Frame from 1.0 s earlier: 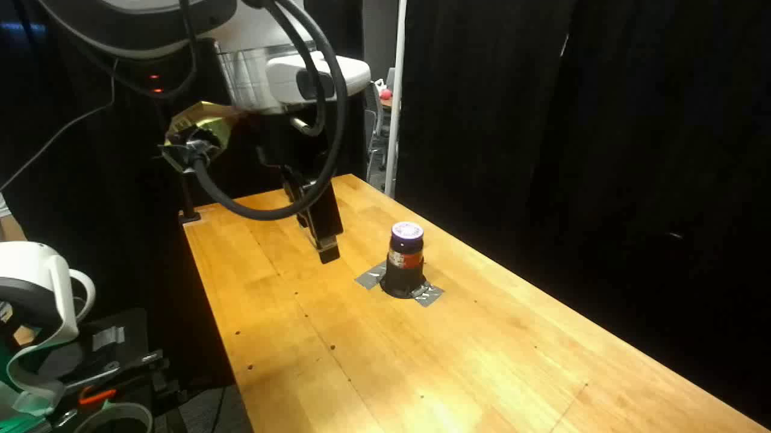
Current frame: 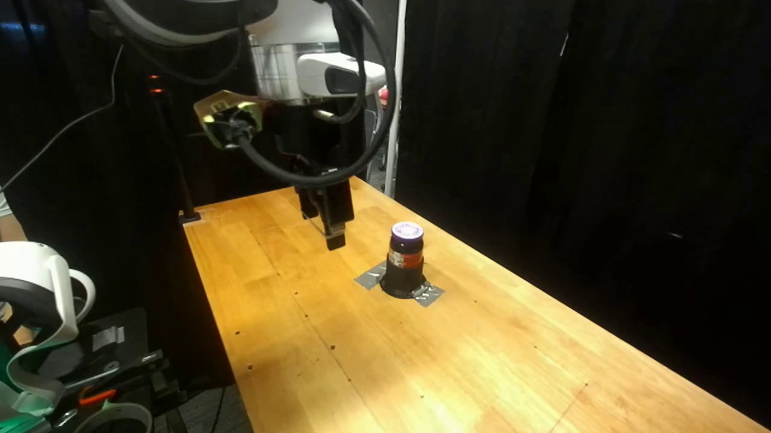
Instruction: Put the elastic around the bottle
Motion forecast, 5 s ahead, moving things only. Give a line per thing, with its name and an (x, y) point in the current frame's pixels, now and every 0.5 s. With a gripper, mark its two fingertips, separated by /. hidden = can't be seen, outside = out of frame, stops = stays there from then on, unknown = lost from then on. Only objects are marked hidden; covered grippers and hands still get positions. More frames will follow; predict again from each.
thin elastic band: (322, 226) (372, 205) (402, 210) (415, 218) (418, 229) (416, 235) (413, 240) (406, 241) (401, 243) (399, 245) (397, 247)
gripper: (336, 247)/(312, 219) (388, 221)/(359, 200) (417, 226)/(388, 206) (430, 233)/(401, 214) (432, 243)/(404, 223) (427, 255)/(399, 234) (428, 253)/(400, 232) (417, 258)/(391, 234) (413, 260)/(387, 233) (405, 270)/(381, 241) (399, 275)/(382, 255)

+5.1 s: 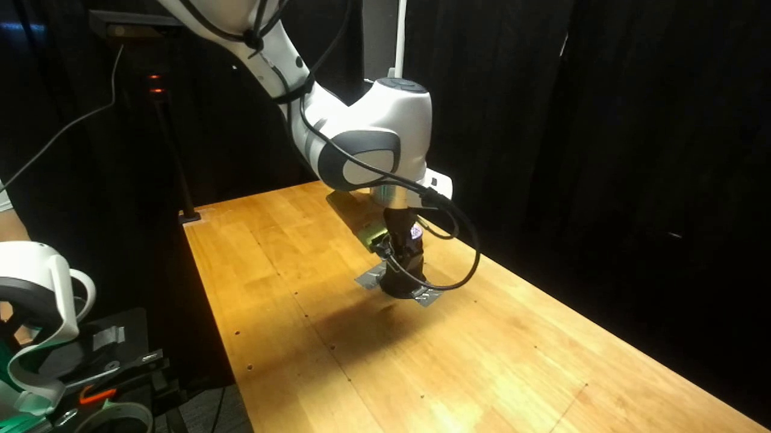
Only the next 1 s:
gripper: (399, 274)/(385, 259) (395, 270)/(393, 267) (391, 247)/(388, 243)

